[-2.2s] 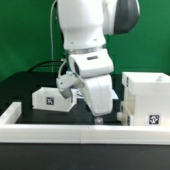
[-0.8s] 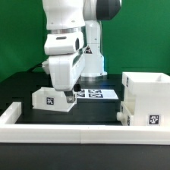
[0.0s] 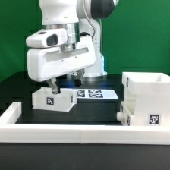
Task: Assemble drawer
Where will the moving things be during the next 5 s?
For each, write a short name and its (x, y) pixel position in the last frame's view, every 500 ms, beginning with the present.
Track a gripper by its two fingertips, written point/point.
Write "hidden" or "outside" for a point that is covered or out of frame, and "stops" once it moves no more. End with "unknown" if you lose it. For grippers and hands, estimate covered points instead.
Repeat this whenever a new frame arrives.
white drawer tray with knob: (54, 99) (54, 99) (54, 99) (54, 99) (54, 99) (55, 99) (57, 100) (64, 99) (78, 95) (83, 95) (88, 95)
gripper: (57, 93)/(76, 87) (56, 92)/(78, 87) (60, 91)/(83, 89) (62, 92)/(85, 91) (61, 101)/(84, 101) (66, 103)/(84, 103) (75, 103)/(77, 103) (81, 102)/(82, 102) (95, 95)/(97, 95) (100, 92)/(102, 92) (94, 92)/(94, 91)

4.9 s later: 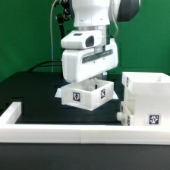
white drawer tray with knob: (87, 94) (91, 95) (96, 95) (101, 96) (105, 98) (109, 99) (110, 100) (111, 100) (112, 100) (112, 100) (114, 100)
gripper: (95, 92)/(96, 91) (93, 93)/(93, 92) (89, 93)/(89, 93) (92, 93)/(92, 93) (93, 95)/(92, 94) (99, 97)/(99, 97) (100, 98)/(100, 97) (102, 98)/(102, 98) (102, 98)/(102, 98) (100, 98)/(100, 98) (103, 98)/(103, 97)

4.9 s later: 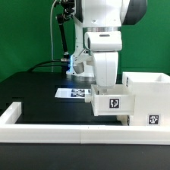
white drawer tray with knob: (113, 100) (119, 101) (120, 100) (120, 100) (120, 100) (120, 100) (120, 100) (120, 100) (120, 100) (133, 100) (138, 100)
gripper: (102, 98)/(102, 98) (108, 98)/(108, 98) (109, 99)/(109, 98) (110, 100)/(108, 96) (110, 93)/(106, 87) (101, 86)/(96, 79) (93, 93)/(90, 84) (86, 100)/(83, 90) (93, 108)/(90, 97) (109, 108)/(106, 96) (115, 109)/(112, 97)

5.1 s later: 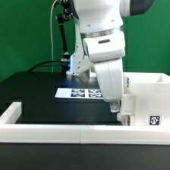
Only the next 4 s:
white drawer tray with knob: (139, 100) (139, 100) (139, 100) (144, 100) (144, 100) (143, 100) (145, 100) (149, 100) (148, 101)
gripper: (115, 110)/(112, 98) (114, 110)/(111, 98) (114, 107)/(107, 96) (120, 107)/(113, 96) (119, 108)/(113, 98) (118, 109)/(112, 99) (118, 106)/(112, 97) (125, 105)/(120, 96) (100, 109)/(96, 98)

